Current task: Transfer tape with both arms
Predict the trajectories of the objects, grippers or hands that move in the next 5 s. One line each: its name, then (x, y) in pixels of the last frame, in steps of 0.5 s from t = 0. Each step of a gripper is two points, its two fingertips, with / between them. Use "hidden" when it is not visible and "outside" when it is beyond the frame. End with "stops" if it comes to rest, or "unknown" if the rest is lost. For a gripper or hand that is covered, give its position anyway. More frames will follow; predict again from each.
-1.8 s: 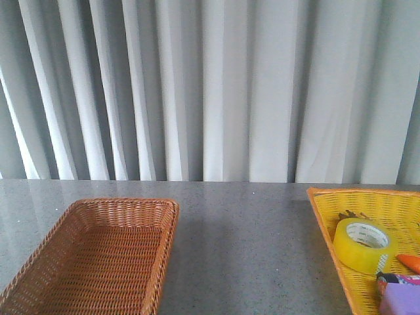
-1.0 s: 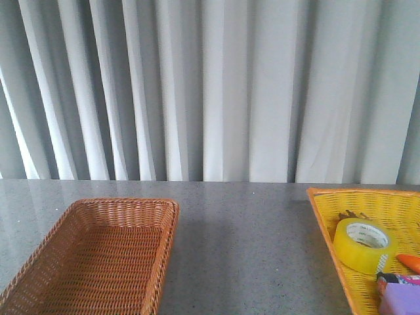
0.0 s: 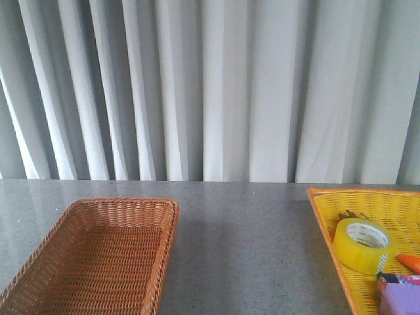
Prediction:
yellow tape roll: (365, 245) (365, 245) (365, 245) (365, 245) (365, 245) (365, 245) (365, 245) (365, 245) (365, 245) (365, 245) (347, 240)
robot's right gripper: outside outside outside outside outside outside outside (415, 186)/outside (391, 229)/outside (376, 241)/(406, 242) (384, 247)/(394, 248)

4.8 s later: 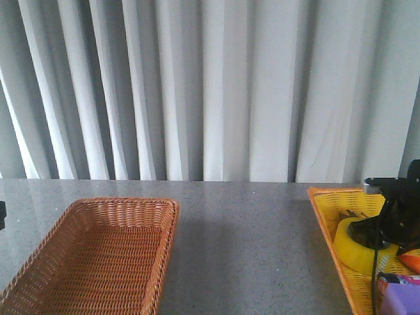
yellow tape roll: (365, 245) (322, 232) (279, 219) (262, 263) (259, 275) (259, 275) (259, 275) (259, 272) (257, 256) (256, 240) (239, 228)
robot's left gripper: outside outside outside outside outside (41, 164)/(76, 164) (185, 158)/(213, 164) (228, 229)/(253, 239) (226, 261)/(250, 269) (235, 264)/(245, 267) (220, 178)/(230, 181)
robot's right gripper: (377, 252)/(399, 254) (384, 216)/(395, 217) (304, 197)/(313, 195) (275, 261)/(283, 257) (263, 255)/(285, 247) (359, 137)/(371, 135) outside stops

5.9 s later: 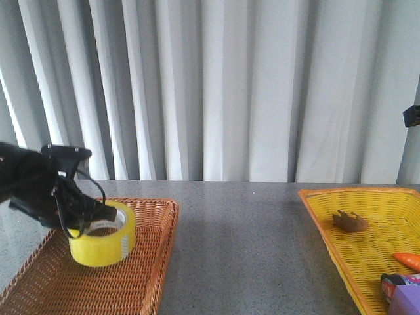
yellow tape roll: (102, 234) (109, 260) (110, 266) stops
robot's left gripper: (79, 222)/(90, 223) (85, 247)/(96, 248) (88, 258)/(101, 259) (77, 207)/(104, 208) (46, 117)/(47, 117) (43, 119)/(43, 119) (51, 141)/(51, 141) outside outside outside outside

